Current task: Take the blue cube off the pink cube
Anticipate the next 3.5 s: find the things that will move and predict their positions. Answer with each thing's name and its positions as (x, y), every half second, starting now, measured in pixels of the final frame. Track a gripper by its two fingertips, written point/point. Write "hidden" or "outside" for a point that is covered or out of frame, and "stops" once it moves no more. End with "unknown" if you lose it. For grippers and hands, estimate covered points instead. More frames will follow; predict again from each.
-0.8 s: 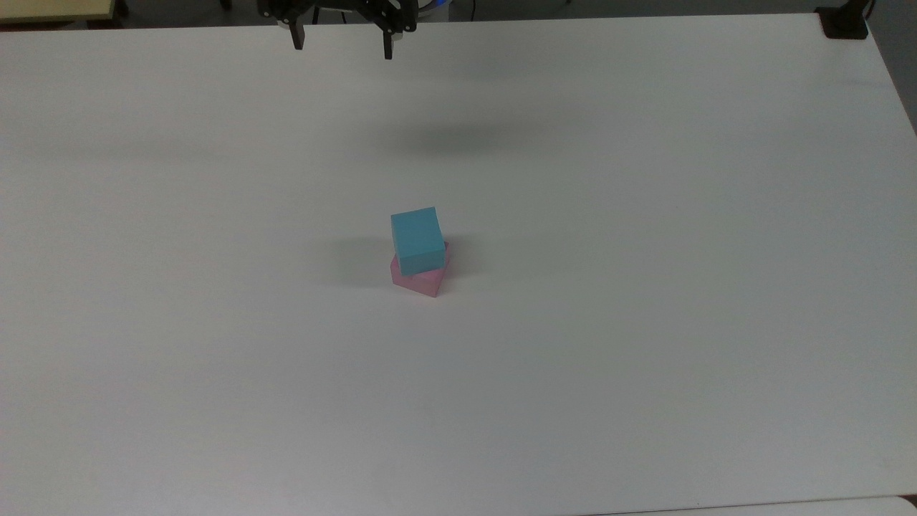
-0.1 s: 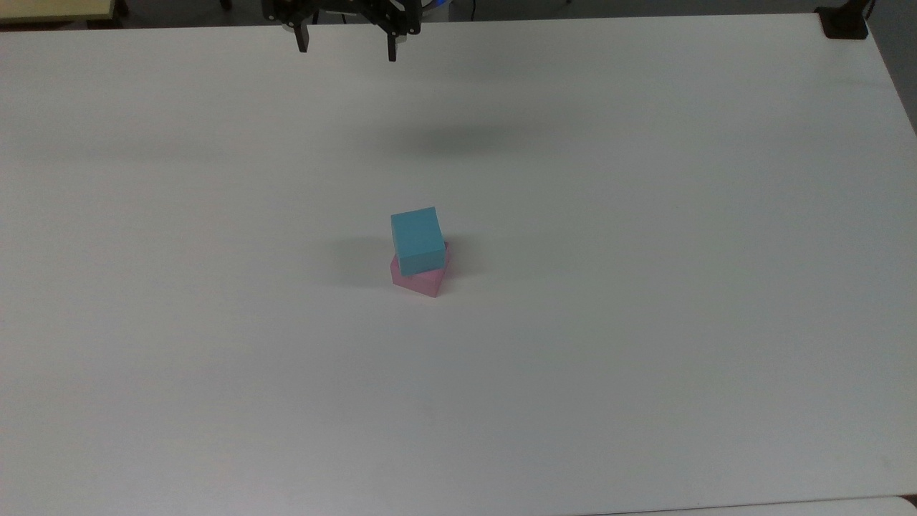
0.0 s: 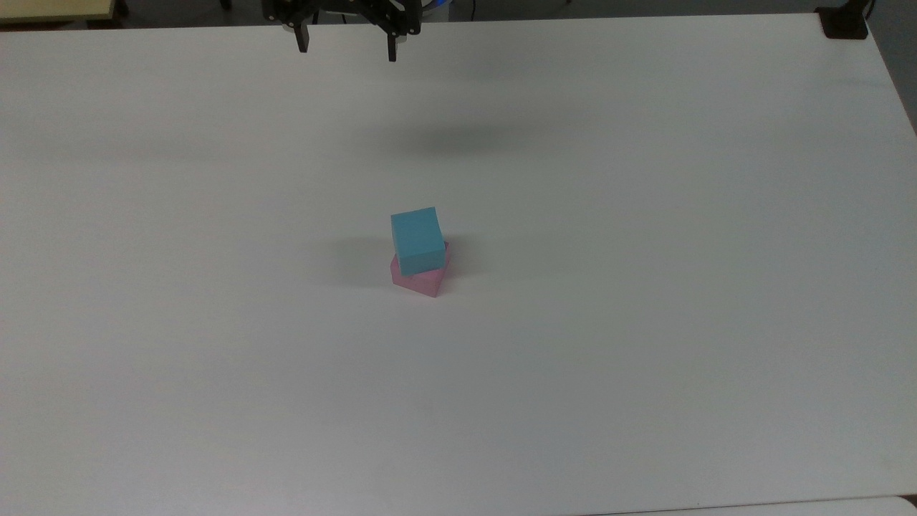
blue cube: (418, 241) (418, 241) (418, 241) (419, 241) (387, 230) (282, 255) (268, 269) (268, 269)
gripper: (309, 48)/(389, 56) (347, 116)/(422, 114) (386, 208)/(455, 202) (390, 239)/(451, 233) (367, 228)/(408, 225) (265, 252)/(305, 253) (234, 264)/(300, 266) (319, 177)/(392, 186)

